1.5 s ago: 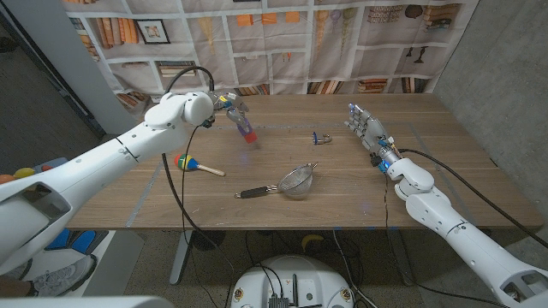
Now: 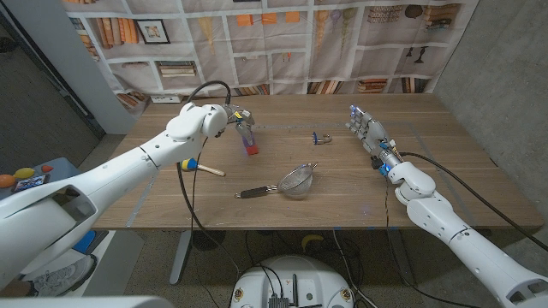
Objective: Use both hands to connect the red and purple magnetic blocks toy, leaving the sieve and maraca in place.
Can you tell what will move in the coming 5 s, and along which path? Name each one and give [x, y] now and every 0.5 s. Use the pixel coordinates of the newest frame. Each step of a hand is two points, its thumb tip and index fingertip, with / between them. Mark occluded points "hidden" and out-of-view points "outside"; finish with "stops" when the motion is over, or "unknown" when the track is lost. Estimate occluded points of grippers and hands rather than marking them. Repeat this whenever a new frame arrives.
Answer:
left robot hand: [251, 142]/[253, 129] [250, 142]/[253, 130] [249, 142]/[253, 131] [249, 142]/[252, 130] [248, 142]/[252, 130] [248, 141]/[252, 129] [247, 139]/[250, 126] [247, 136]/[249, 122] [250, 130]/[249, 116] [255, 125]/[248, 110] [252, 115]/[244, 102]

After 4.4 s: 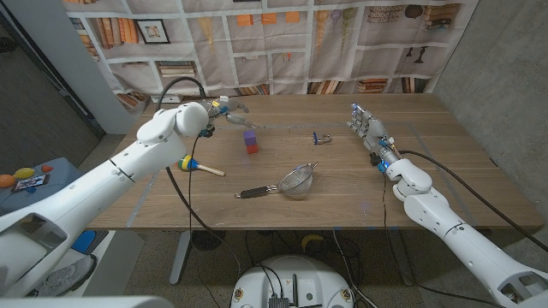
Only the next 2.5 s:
left robot hand: [255, 127]/[248, 112] [254, 117]/[246, 104] [245, 107]/[238, 98] [238, 101]/[232, 96] [232, 100]/[227, 97] [230, 102]/[226, 98]

